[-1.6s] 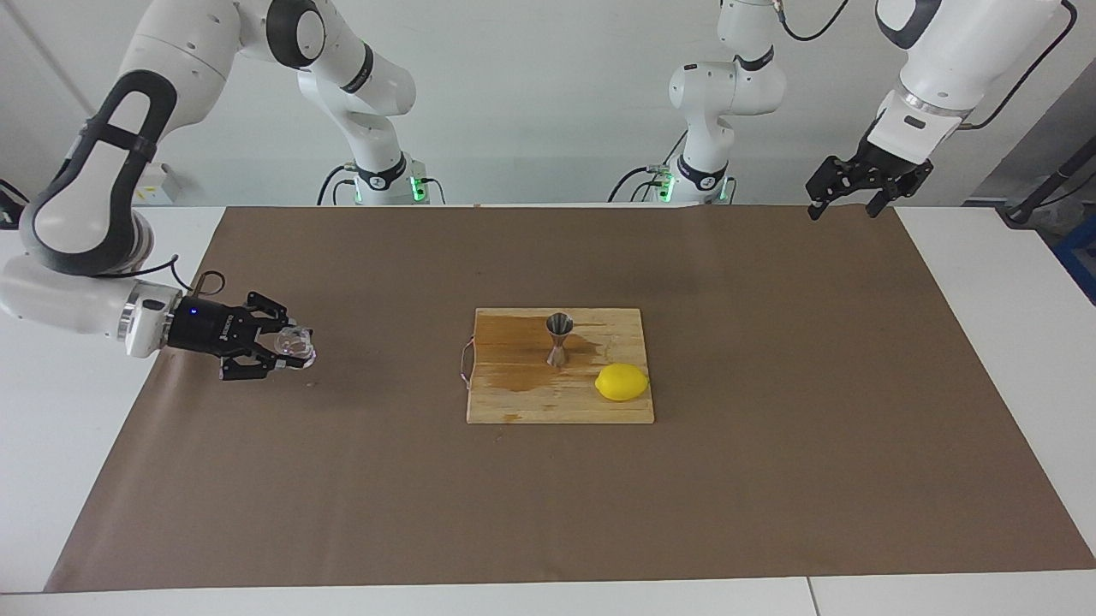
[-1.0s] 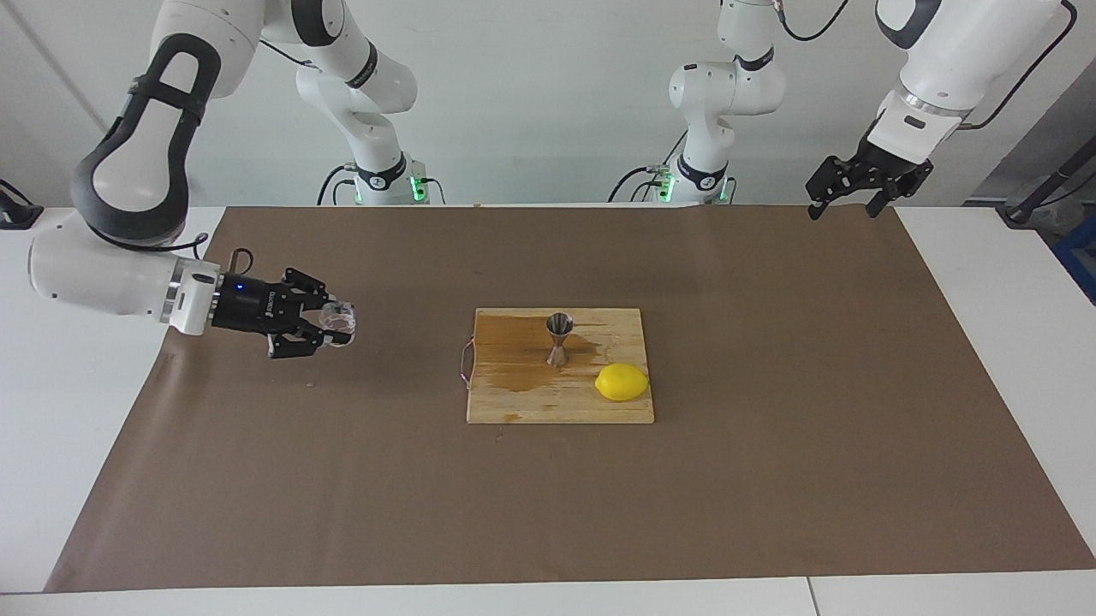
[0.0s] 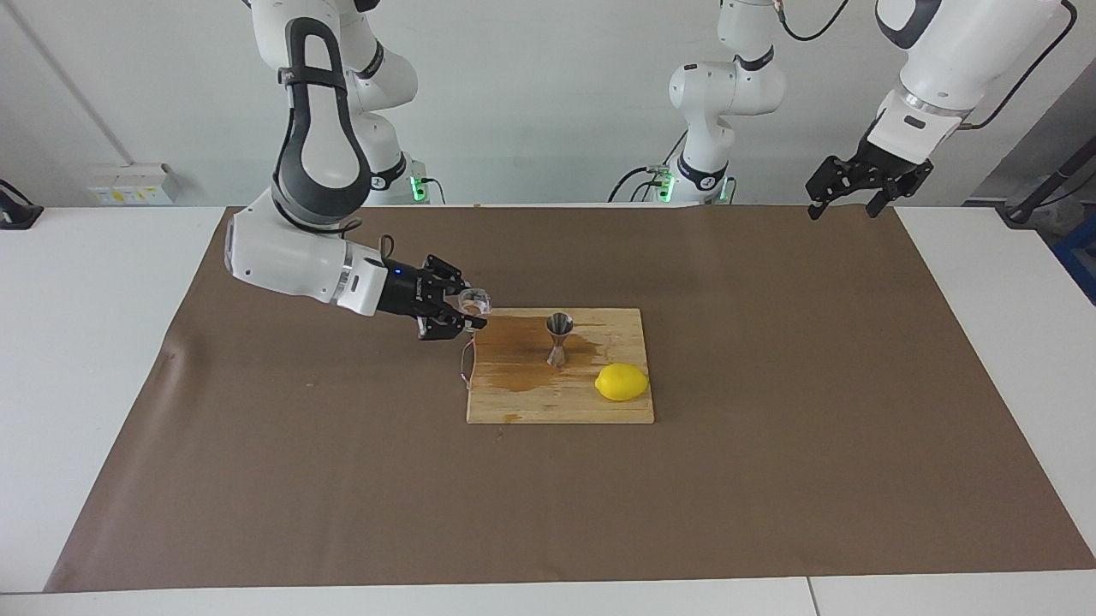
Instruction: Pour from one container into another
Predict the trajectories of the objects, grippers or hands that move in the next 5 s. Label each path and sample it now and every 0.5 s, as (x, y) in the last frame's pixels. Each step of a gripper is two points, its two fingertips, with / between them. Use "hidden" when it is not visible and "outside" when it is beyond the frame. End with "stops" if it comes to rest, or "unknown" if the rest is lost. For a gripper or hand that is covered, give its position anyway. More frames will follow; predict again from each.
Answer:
small clear glass: (471, 308) (499, 305) (523, 303) (531, 301) (532, 302) (529, 303) (531, 305) (539, 307) stops
robot's right gripper: (481, 323)/(480, 299) (515, 323)/(514, 300) (541, 315)/(538, 293) (540, 317)/(538, 294) (539, 318)/(537, 295) (534, 320)/(532, 297) (543, 322)/(543, 298) stops

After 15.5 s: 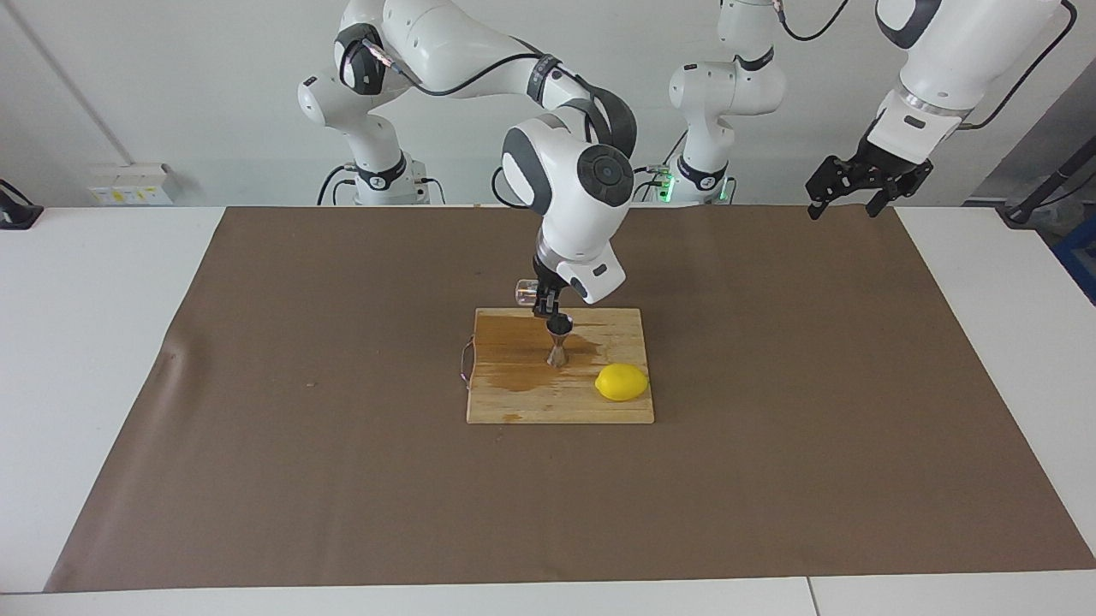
small clear glass: (533, 293) (536, 294) (538, 298) (541, 299) (545, 302) (548, 310) (538, 307) (506, 309) (436, 321) (356, 329) (298, 332)
robot's right gripper: (539, 310)/(542, 287) (542, 310)/(543, 286) (546, 318)/(547, 294) (547, 317)/(548, 293) (554, 317)/(555, 293) (555, 327)/(557, 302) (551, 336)/(552, 312) (511, 327)/(514, 300) (442, 342)/(445, 314) (362, 349)/(363, 321) (302, 348)/(303, 324)

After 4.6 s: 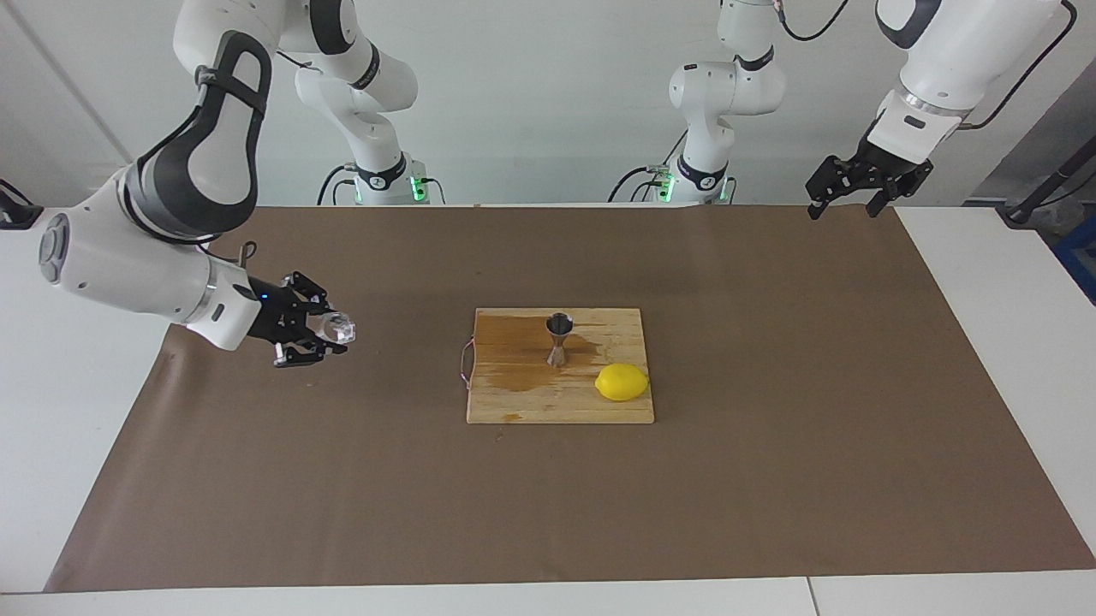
small clear glass: (337, 330) (290, 333) (299, 346) (307, 348) stops
robot's right gripper: (342, 349)/(343, 322) (298, 349)/(300, 325) (309, 360)/(310, 338) (318, 359)/(318, 338) (322, 359)/(321, 337) (322, 360)/(321, 337) (315, 368)/(315, 329) (291, 351)/(296, 304) (278, 353)/(299, 300) (240, 357)/(293, 324) (198, 330)/(262, 328)

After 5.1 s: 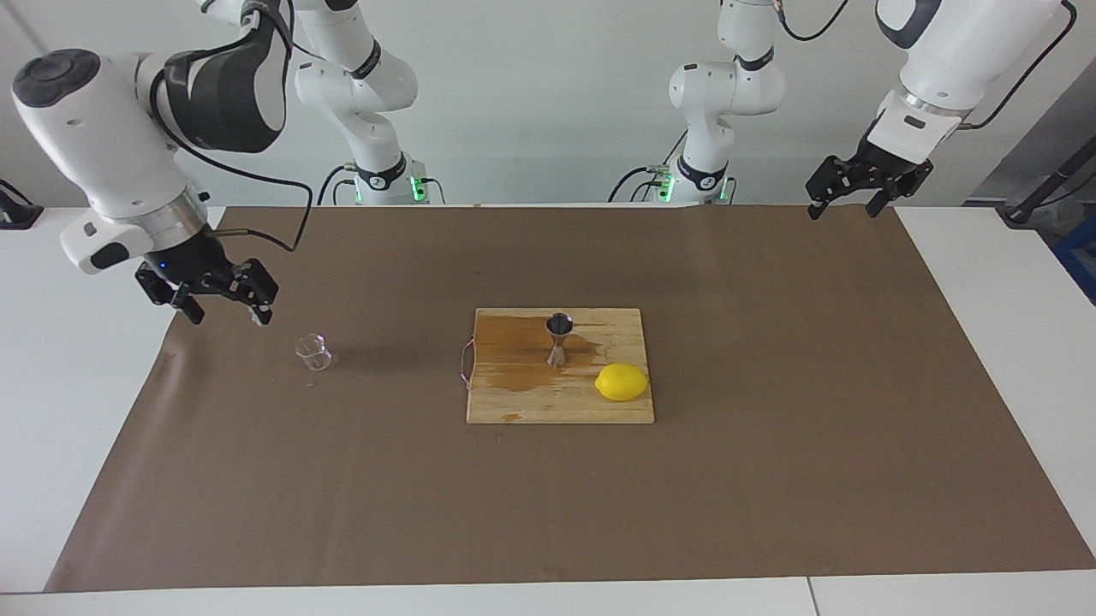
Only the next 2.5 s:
robot's right gripper: (200, 321)/(264, 321) (172, 251)/(238, 255) (173, 226)/(237, 232) (183, 207)/(248, 211) (196, 206)/(261, 209) (195, 206)/(260, 209)

